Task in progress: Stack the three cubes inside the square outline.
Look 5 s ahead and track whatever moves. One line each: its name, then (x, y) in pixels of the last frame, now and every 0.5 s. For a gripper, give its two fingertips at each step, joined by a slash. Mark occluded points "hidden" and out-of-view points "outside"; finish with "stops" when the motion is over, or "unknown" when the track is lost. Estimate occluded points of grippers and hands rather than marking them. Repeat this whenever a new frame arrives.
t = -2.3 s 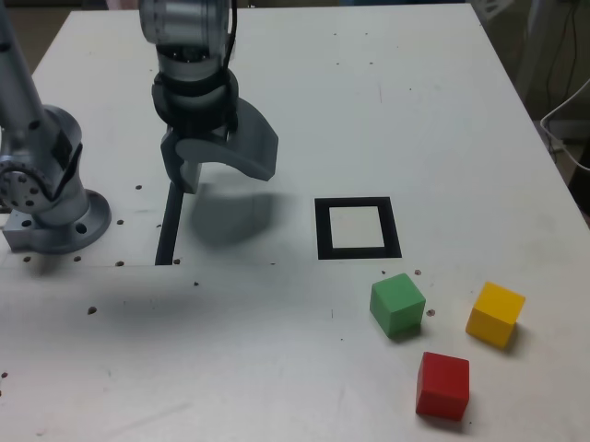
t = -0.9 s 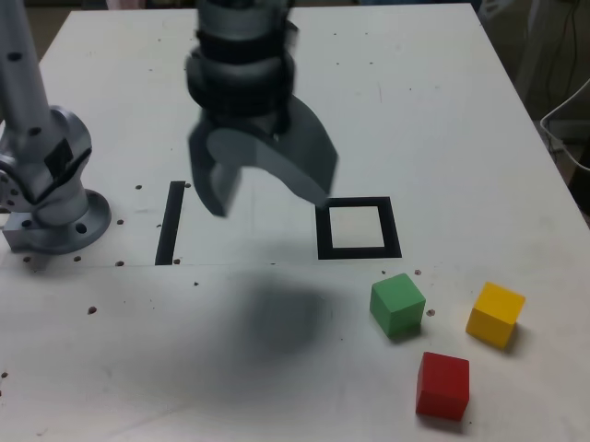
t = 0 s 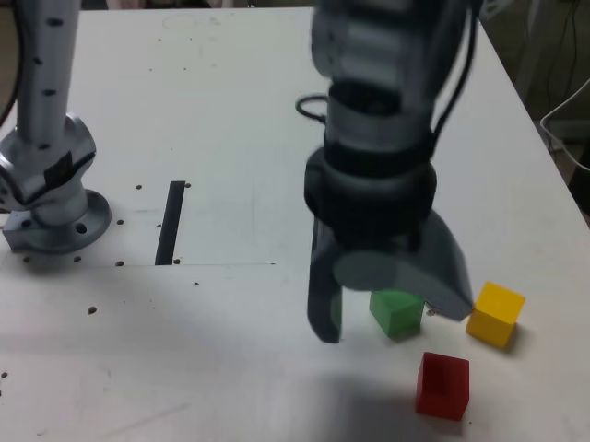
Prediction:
red cube: (442, 387) (442, 387) (442, 387) (435, 387) (433, 392) (435, 377) (393, 302) (346, 225) (330, 202) (342, 209) (354, 213)
gripper: (451, 327)/(339, 318) (483, 392)/(374, 380) (476, 408)/(383, 398) (461, 400)/(394, 393) (449, 410)/(407, 406) (438, 398)/(417, 397) (406, 316)/(384, 316) (347, 220)/(328, 219) (335, 216)/(318, 215) (344, 218)/(325, 218) (364, 225)/(346, 224)

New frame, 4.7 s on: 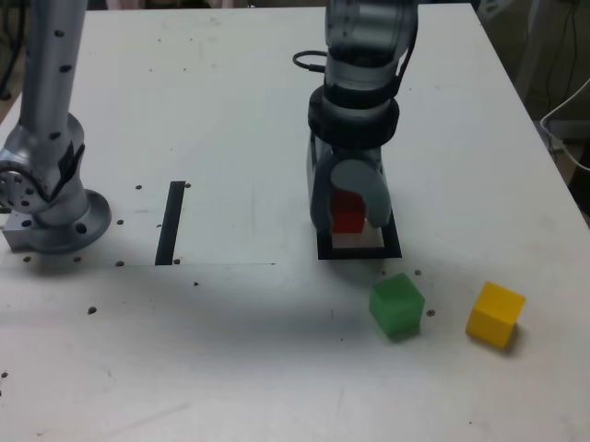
red cube: (348, 210) (359, 215) (358, 220) (361, 216) stops
gripper: (351, 221)/(333, 220) (373, 227)/(346, 226) (417, 231)/(339, 227) (417, 199)/(336, 199) (412, 177)/(323, 174) (504, 246)/(397, 218) (528, 312)/(426, 268) (558, 351)/(455, 305) (556, 348)/(465, 308) (547, 347)/(475, 318) (519, 336)/(480, 321)

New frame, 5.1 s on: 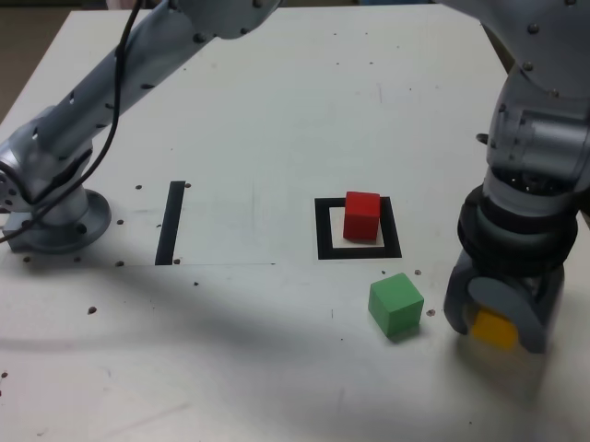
yellow cube: (498, 317) (501, 319) (485, 250) (412, 184) (364, 157) (360, 182) (364, 182) (365, 188) stops
gripper: (514, 334)/(483, 322) (511, 331)/(492, 325) (494, 264)/(478, 259) (420, 184)/(405, 181) (362, 166)/(348, 165) (362, 195)/(349, 194) (366, 194)/(352, 193) (388, 204)/(351, 202) (429, 196)/(345, 191) (404, 181)/(319, 172) (404, 180)/(309, 166)

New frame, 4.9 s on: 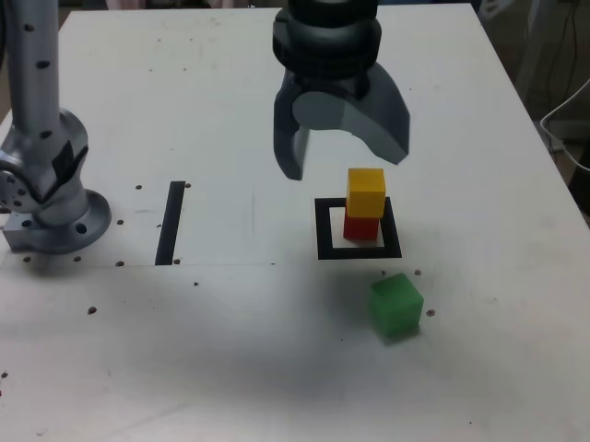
green cube: (397, 305) (397, 305) (397, 305) (397, 305) (397, 305) (397, 305) (390, 304) (371, 290) (356, 198) (353, 128) (364, 147)
gripper: (398, 177)/(305, 164) (413, 210)/(315, 190) (435, 250)/(340, 260) (439, 285)/(355, 296) (414, 289)/(358, 297) (413, 302)/(363, 310) (409, 309)/(368, 315) (369, 297)/(352, 299) (358, 204)/(340, 205) (358, 136)/(341, 136) (365, 159)/(348, 158)

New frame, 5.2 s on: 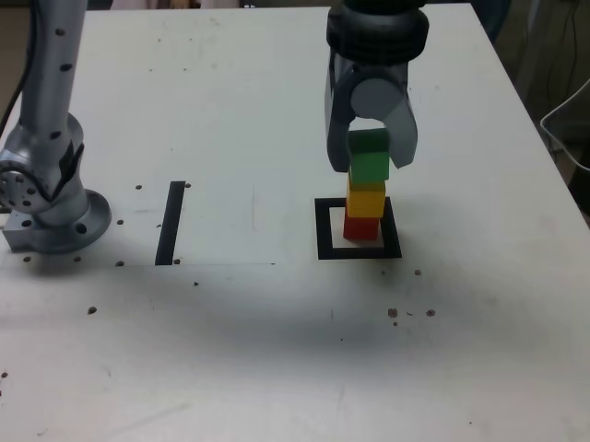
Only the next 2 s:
gripper: (373, 163)/(355, 162) (428, 170)/(347, 164) (427, 166)/(340, 160) (417, 134)/(324, 132) (348, 113)/(256, 110)

